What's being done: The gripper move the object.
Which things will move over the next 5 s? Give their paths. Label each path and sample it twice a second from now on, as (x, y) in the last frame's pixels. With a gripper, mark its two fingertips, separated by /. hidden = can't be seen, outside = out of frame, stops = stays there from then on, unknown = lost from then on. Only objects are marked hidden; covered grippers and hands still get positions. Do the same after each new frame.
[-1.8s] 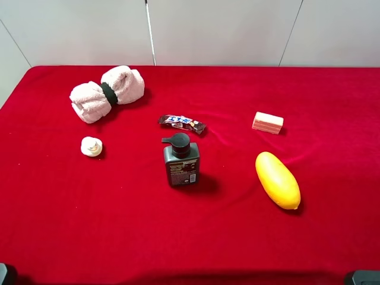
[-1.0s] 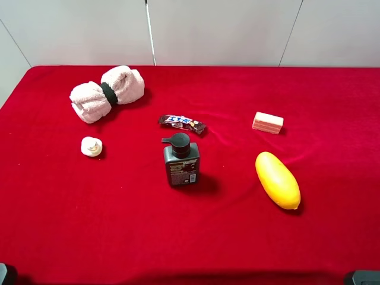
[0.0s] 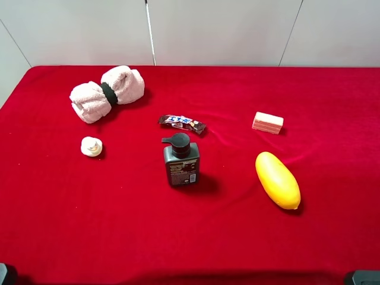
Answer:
black robot gripper: outside outside outside outside outside (32, 97)/(21, 74) (61, 100)/(54, 80) (90, 99)/(85, 81) (102, 109)/(93, 85) (111, 116)/(98, 88) (110, 116)/(99, 90)

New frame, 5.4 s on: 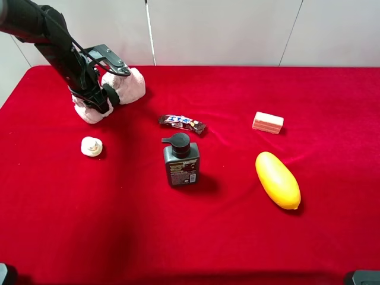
rolled pink towel with black band: (109, 95) (109, 95) (109, 85) (111, 72) (153, 63) (194, 54) (226, 51) (248, 56) (252, 70) (250, 80) (248, 86)
black robot gripper: (106, 111)/(99, 95) (105, 111)/(99, 96) (105, 102)/(99, 87) (107, 89)/(101, 74) (146, 81)/(141, 67) (185, 73)/(181, 59) (217, 71)/(213, 57) (239, 77)/(235, 62) (244, 90)/(239, 75) (242, 99)/(238, 84) (240, 105)/(236, 90)

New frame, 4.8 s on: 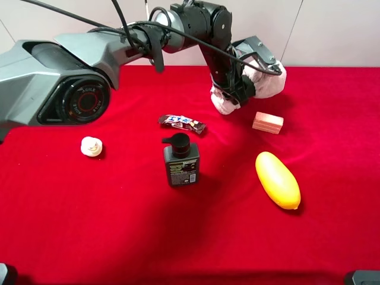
black robot gripper: (240, 104)/(236, 90) (240, 106)/(236, 91) (241, 105)/(236, 89) (243, 105)/(236, 85) (245, 106)/(236, 83) (243, 99)/(234, 77) (226, 87)/(225, 67) (192, 84)/(198, 63) (131, 106)/(135, 81) (73, 136)/(73, 108) (32, 186)/(23, 157)

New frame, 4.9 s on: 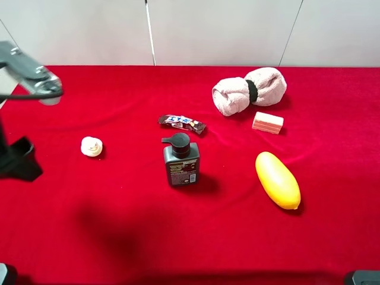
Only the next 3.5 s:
black robot gripper: (37, 177)/(30, 147) (15, 212)/(2, 187) (8, 212)/(0, 189) outside outside outside outside outside

